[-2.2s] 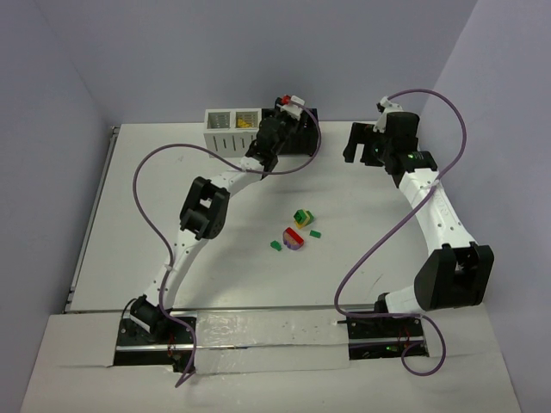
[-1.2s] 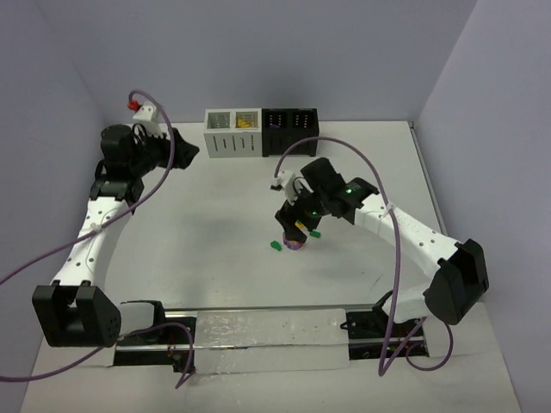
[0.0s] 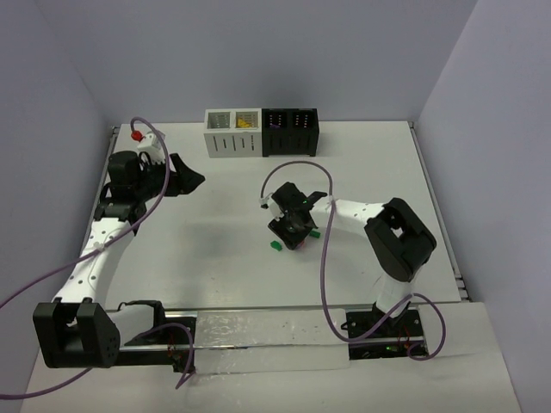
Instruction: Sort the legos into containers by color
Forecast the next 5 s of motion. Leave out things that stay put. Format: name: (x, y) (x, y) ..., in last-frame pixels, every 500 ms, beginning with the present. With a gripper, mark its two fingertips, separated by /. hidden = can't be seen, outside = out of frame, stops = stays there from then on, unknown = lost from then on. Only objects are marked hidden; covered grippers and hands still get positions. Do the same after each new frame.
red lego brick: (296, 238) hidden (262, 194) (262, 194) hidden (259, 202) (250, 226) (252, 228) (256, 232) (258, 232) (275, 208)
purple rounded lego: (293, 242) hidden (259, 200) (257, 200) hidden (253, 206) (245, 231) (247, 233) (250, 235) (249, 237) (232, 235)
robot's left gripper: (189, 178)/(203, 177) (207, 192)/(220, 189) (242, 189)/(254, 190) (253, 197)/(263, 198) (260, 198)/(264, 198) (246, 201)/(250, 204) (242, 223)/(241, 231) (248, 227)/(247, 236) (249, 227)/(248, 236) (248, 228)/(247, 237) (229, 229)/(229, 237)
robot's right gripper: (289, 247)/(298, 238) (268, 213)/(277, 200) (260, 211)/(268, 197) (259, 210)/(267, 196) (261, 209)/(269, 195) (259, 217)/(273, 190) (268, 238)/(271, 215) (252, 235)/(257, 216) (249, 233)/(253, 220) (251, 233)/(252, 224) (269, 209)/(272, 201)

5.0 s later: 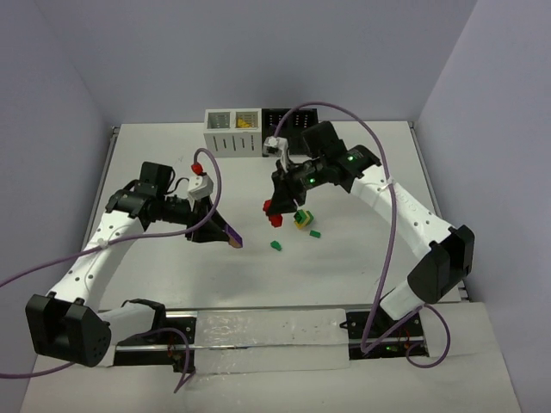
red lego brick: (273, 213) (298, 129) (305, 109) (301, 106) (299, 123) hidden hidden hidden hidden hidden hidden
purple rounded lego: (232, 237) (226, 210) (218, 184) (216, 168) (219, 141) (250, 124) (273, 112) (276, 116) (279, 122) stops
robot's left gripper: (230, 229)/(230, 237) (220, 201)/(225, 206) (210, 178)/(216, 181) (207, 163)/(214, 166) (211, 132)/(219, 134) (251, 104)/(259, 105) (264, 108)/(272, 109) (268, 113)/(276, 114) (264, 96)/(279, 99) (213, 81)/(228, 87) (209, 137)/(216, 149)
robot's right gripper: (267, 213)/(270, 205) (294, 121)/(304, 116) (303, 102)/(313, 101) (298, 100)/(308, 100) (291, 105)/(314, 104) (301, 107)/(328, 105) (317, 140)/(346, 135) (318, 154)/(346, 146) (315, 177)/(340, 164) (296, 210)/(306, 184) (302, 223)/(297, 200)

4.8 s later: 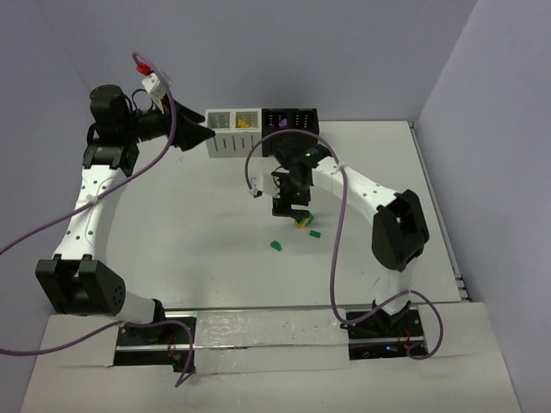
yellow lego piece: (303, 219) (303, 219) (301, 219) (283, 184) (262, 163) (256, 159) (254, 165) (252, 169) (245, 174) (206, 162) (196, 158)
small green lego brick: (300, 216) (300, 216) hidden hidden (261, 155) (261, 154) (260, 158) (258, 162) (262, 155) (268, 119) (270, 140)
green square lego brick: (308, 219) (308, 219) (306, 218) (287, 189) (261, 171) (251, 168) (250, 173) (248, 177) (242, 183) (206, 171) (196, 166)
robot's left gripper: (205, 118)/(214, 131) (209, 142)/(216, 154) (209, 144)/(215, 156) (200, 157)/(207, 163) (213, 183)/(217, 188) (230, 176)/(232, 182) (239, 167)/(241, 173) (246, 169)/(247, 171) (243, 176)/(245, 179) (195, 162)/(198, 163) (190, 161)/(194, 161)
robot's right gripper: (297, 218)/(296, 194) (305, 227)/(299, 205) (304, 221)/(301, 211) (278, 176)/(280, 165) (266, 171)/(269, 171) (263, 155)/(261, 158) (260, 161)/(259, 164) (257, 165)/(256, 167) (261, 160)/(261, 162) (266, 115)/(272, 113) (269, 144)/(277, 142)

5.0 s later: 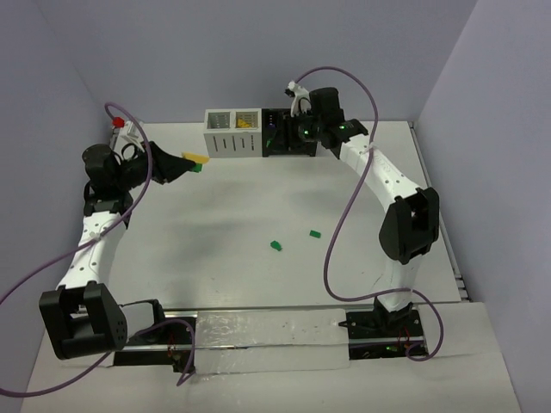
yellow lego piece: (195, 157) (194, 153) (171, 146) (165, 145) (162, 145) (161, 145) (165, 148) (186, 165) (222, 192) (233, 200) (235, 200)
small green lego brick: (270, 143) (246, 123) (226, 123) (218, 110) (218, 107) hidden hidden hidden hidden hidden hidden
green square lego brick: (195, 166) (194, 161) (173, 155) (167, 153) (166, 154) (165, 154) (168, 158) (184, 174) (218, 200) (228, 208) (229, 208)
robot's left gripper: (190, 161)/(194, 161) (188, 156)/(193, 156) (162, 149)/(167, 149) (160, 148)/(165, 148) (157, 149)/(162, 149) (156, 149)/(161, 149) (156, 150)/(161, 150) (182, 166)/(184, 169) (221, 189)/(221, 197) (228, 197)/(227, 205) (229, 197)/(229, 205)
robot's right gripper: (269, 147)/(277, 145) (245, 127)/(254, 122) (223, 132)/(232, 128) (214, 111)/(224, 107) (214, 112)/(223, 108) (210, 106)/(222, 100) (205, 112)/(223, 103) (235, 99)/(254, 79) (239, 172)/(246, 150) (232, 199)/(235, 177) (229, 208)/(231, 186)

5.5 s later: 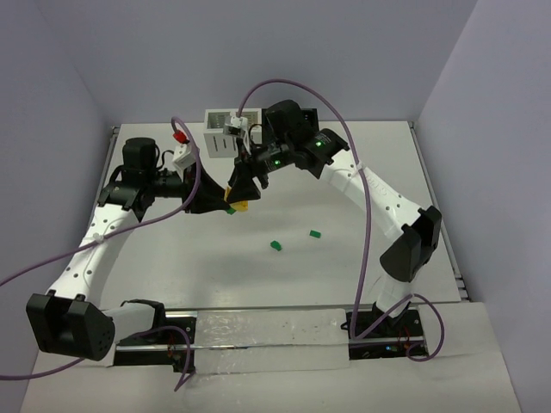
yellow lego piece: (237, 200) (237, 199) (252, 152) (249, 113) (243, 113) (243, 113) (244, 121) stops
green square lego brick: (231, 208) (231, 207) (223, 207) (214, 198) (209, 182) (204, 162) (198, 105) (215, 106) (219, 117) (221, 125) (220, 126)
robot's left gripper: (230, 197)/(230, 204) (230, 195)/(231, 202) (223, 200)/(224, 207) (212, 190)/(215, 196) (204, 175)/(209, 180) (195, 146)/(202, 150) (192, 100)/(199, 101) (210, 102)/(217, 103) (212, 113)/(219, 114) (207, 98)/(218, 99) (214, 124)/(223, 134)
robot's right gripper: (226, 201)/(228, 185) (228, 200)/(228, 191) (250, 153)/(253, 146) (239, 106)/(247, 102) (235, 104)/(244, 101) (235, 107)/(245, 103) (230, 110)/(251, 102) (259, 93)/(285, 81) (293, 150)/(314, 133) (307, 201)/(321, 182) (313, 230)/(323, 211)

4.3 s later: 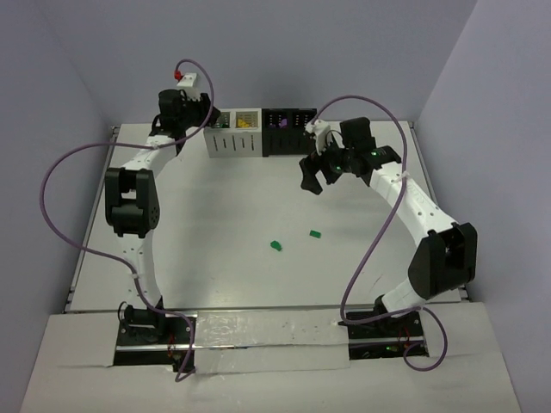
flat green rectangular lego: (315, 234) (315, 234) hidden hidden (297, 205) (243, 117) (226, 111) (218, 110) (214, 109) hidden hidden
robot's left gripper: (209, 111)/(220, 112) (208, 94)/(219, 101) (216, 156)/(224, 164) (215, 160)/(223, 168) (214, 164)/(222, 171) (181, 153)/(190, 155) (174, 149)/(185, 150) (173, 149)/(184, 150) (173, 149)/(184, 150) (178, 151)/(188, 155) (260, 199)/(259, 218)
robot's right gripper: (302, 186)/(319, 167) (310, 224)/(320, 203) (315, 239)/(324, 222) (312, 237)/(317, 227) (306, 225)/(306, 225) (241, 115)/(244, 113) (222, 113)/(225, 112) (212, 117)/(215, 115) (207, 114)/(221, 105) (209, 112)/(232, 98) (339, 65)/(371, 56)

